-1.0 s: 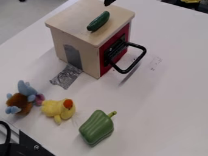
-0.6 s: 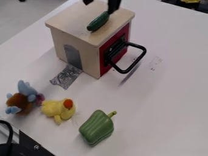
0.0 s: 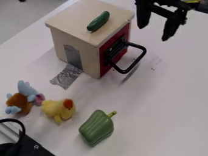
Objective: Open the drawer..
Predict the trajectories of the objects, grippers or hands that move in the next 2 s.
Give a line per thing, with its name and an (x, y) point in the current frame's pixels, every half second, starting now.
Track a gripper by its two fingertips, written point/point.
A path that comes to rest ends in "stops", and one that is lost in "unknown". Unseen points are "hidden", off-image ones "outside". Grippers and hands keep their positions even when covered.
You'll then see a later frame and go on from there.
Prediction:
wooden drawer with red front and black handle: (103, 44) (103, 44) (103, 44) (116, 49) (126, 54)
black robot gripper: (140, 28)/(163, 40) (134, 50)/(153, 64) (131, 66)/(146, 78) (148, 73)/(157, 79) (163, 75)/(170, 79)

